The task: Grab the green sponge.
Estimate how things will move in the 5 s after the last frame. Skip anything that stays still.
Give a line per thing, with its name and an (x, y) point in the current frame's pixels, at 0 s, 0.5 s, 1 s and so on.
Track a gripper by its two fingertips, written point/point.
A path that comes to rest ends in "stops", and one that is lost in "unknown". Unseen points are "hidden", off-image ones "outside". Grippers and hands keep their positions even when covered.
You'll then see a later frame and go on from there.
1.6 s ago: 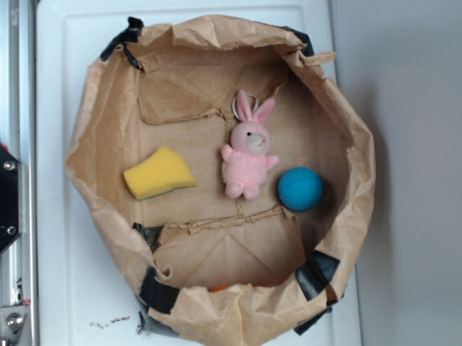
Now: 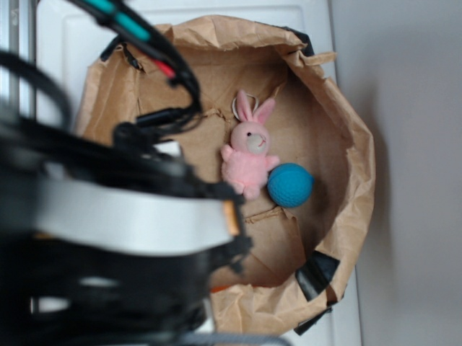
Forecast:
brown paper bag: (221, 177) (221, 177) (220, 177) (217, 178) (212, 179) (204, 177) (210, 179) (219, 182) stops
robot's right gripper: (192, 195)/(215, 297) (185, 161)/(216, 242) (160, 142)/(187, 214) (149, 160)/(160, 230) (68, 163)/(78, 234) (68, 163)/(78, 234) (112, 181)/(136, 253) (180, 179)/(206, 249) (183, 153)/(203, 224) (199, 153)/(216, 223) (157, 142)/(174, 208)

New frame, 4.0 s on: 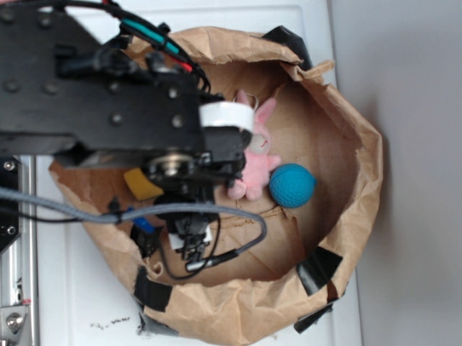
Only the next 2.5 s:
robot's right gripper: (183, 153)/(203, 224) (199, 153)/(216, 223) (157, 142)/(174, 208) (141, 140)/(155, 207) (160, 151)/(174, 213) (164, 172)/(173, 214)

